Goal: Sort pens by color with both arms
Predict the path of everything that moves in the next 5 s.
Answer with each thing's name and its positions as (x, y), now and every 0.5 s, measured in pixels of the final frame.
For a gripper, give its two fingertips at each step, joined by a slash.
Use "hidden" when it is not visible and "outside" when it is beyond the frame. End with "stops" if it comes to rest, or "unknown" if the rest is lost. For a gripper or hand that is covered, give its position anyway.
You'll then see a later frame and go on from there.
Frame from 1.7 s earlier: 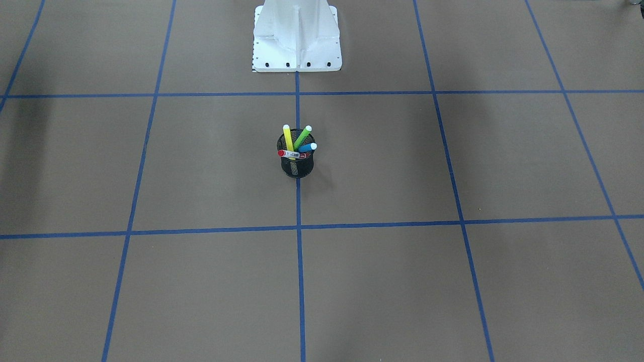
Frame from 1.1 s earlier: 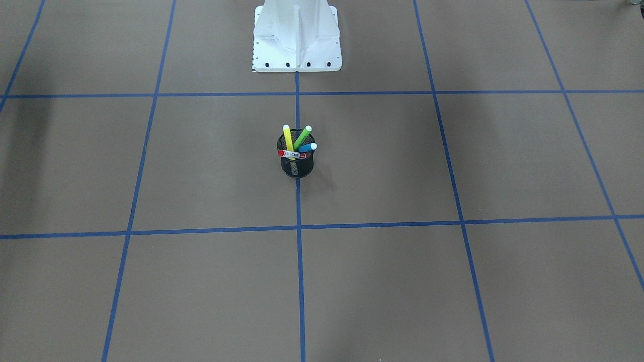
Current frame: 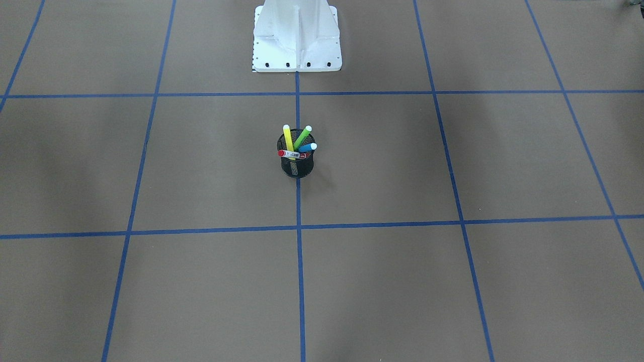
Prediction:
robot's right gripper: outside (56, 182)/outside (162, 165)/(102, 180) (280, 170)/(225, 177) (340, 166)/(291, 172) (349, 154)/(310, 159) (336, 141)/(306, 145) (323, 145)/(301, 149) (320, 147)/(304, 151) (318, 146)/(307, 149) (314, 146)/(304, 149)

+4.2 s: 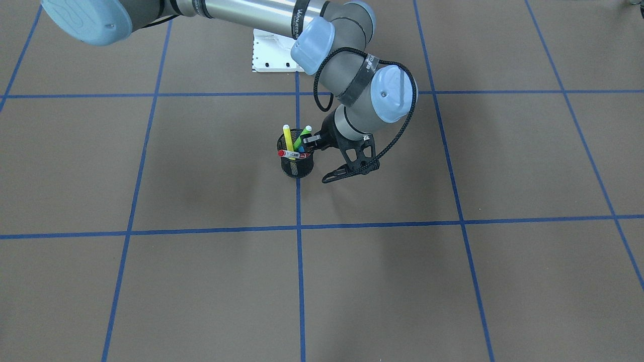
blue pen: (300, 153) (300, 152) (301, 152) (301, 151) (303, 147) (284, 180) (262, 219) (240, 259) (232, 272) (228, 277) (224, 280)
robot's left gripper: outside outside outside outside outside outside outside outside outside stops
robot's right gripper: (320, 147)/(305, 150) (317, 146)/(307, 149) (315, 145)/(303, 147) (314, 143)/(303, 145) (314, 140)/(308, 142) (314, 130)/(306, 132) (299, 151)/(289, 153) (251, 239)/(240, 241) (202, 282)/(191, 282) (227, 264)/(218, 264) (226, 261)/(217, 261)

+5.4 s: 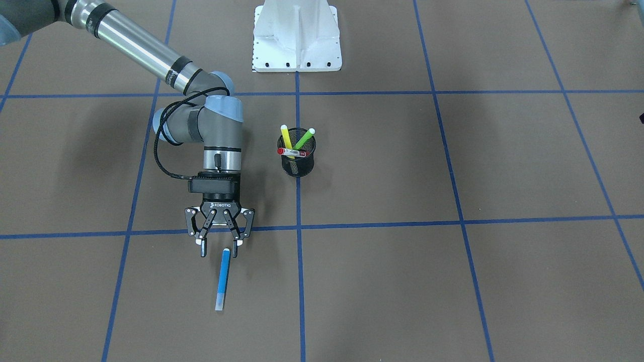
robot's left gripper: outside/(643, 122) outside/(643, 122) outside/(643, 119) outside/(617, 129) (603, 157)/(552, 146) (511, 146)/(457, 140) (397, 148)/(347, 154) (329, 144)/(286, 155) (310, 138)/(274, 151) (305, 143)/(272, 155) (297, 144)/(277, 151)
robot's right gripper: (228, 260)/(208, 259) (244, 257)/(202, 258) (227, 272)/(182, 277) (194, 263)/(145, 271) (140, 254)/(86, 267) (87, 255)/(30, 271) (18, 248)/outside outside outside stops

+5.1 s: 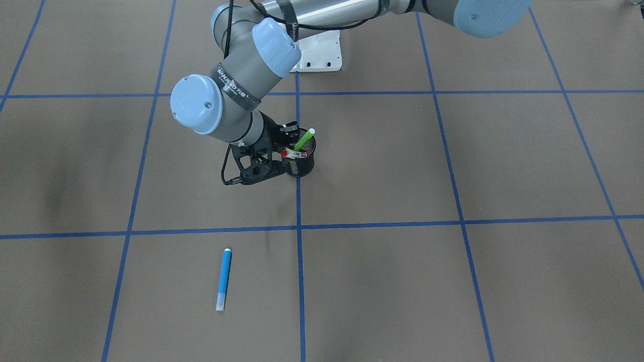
red and white marker: (293, 153) (293, 153) (293, 153) (293, 153) (292, 153) (287, 150) (282, 147) (272, 152) (261, 157) (257, 178) (262, 225)
green pen: (299, 145) (299, 145) (299, 145) (299, 145) (296, 144) (290, 143) (283, 141) (288, 144) (293, 148) stops
robot's left gripper: (293, 146)/(281, 150) (291, 148)/(282, 151) (294, 150)/(280, 155) (295, 154)/(281, 158) (293, 153)/(282, 157) (289, 152)/(281, 154) (279, 145)/(272, 147) (269, 134)/(261, 136) (261, 130)/(252, 131) (253, 165)/(243, 166) (259, 213)/(249, 212)

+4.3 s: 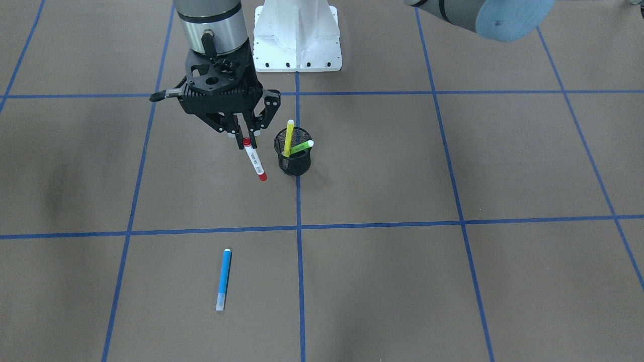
red and white marker: (255, 160) (260, 206) (265, 253) (270, 290) (270, 295) (265, 295) (260, 291) (263, 288) stops
robot's left gripper: (254, 146)/(245, 147) (256, 194)/(246, 194) (260, 245)/(250, 244) (278, 273)/(268, 273) (277, 281)/(268, 281) (267, 276)/(258, 275) (261, 271)/(248, 269) (267, 263)/(224, 255) (265, 237)/(220, 229) (328, 194)/(281, 187) (432, 157)/(382, 149)
robot's right gripper: outside outside outside outside outside outside outside outside outside (25, 224)/outside (102, 210)/(46, 232)

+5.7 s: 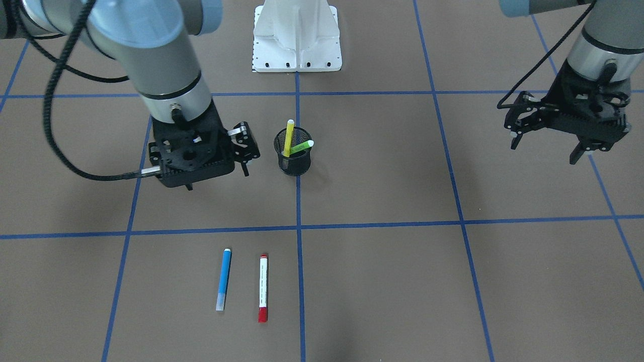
green pen: (297, 150) (297, 150) (297, 150) (297, 150) (297, 150) (297, 150) (299, 151) (303, 152) (307, 153) (305, 186) (301, 233)
yellow pen: (288, 141) (288, 141) (288, 141) (288, 141) (288, 141) (288, 141) (291, 142) (296, 145) (301, 147) hidden hidden
robot's left gripper: (566, 161)/(512, 147) (596, 158)/(542, 143) stops
robot's right gripper: (241, 175)/(190, 188) (325, 155)/(280, 162) (339, 138)/(305, 141) (325, 140)/(305, 141) (317, 143)/(299, 144) (314, 145)/(300, 145) (311, 146)/(299, 147) (310, 145)/(304, 146) (317, 144)/(310, 144) (324, 147)/(315, 147) (315, 211)/(305, 212)

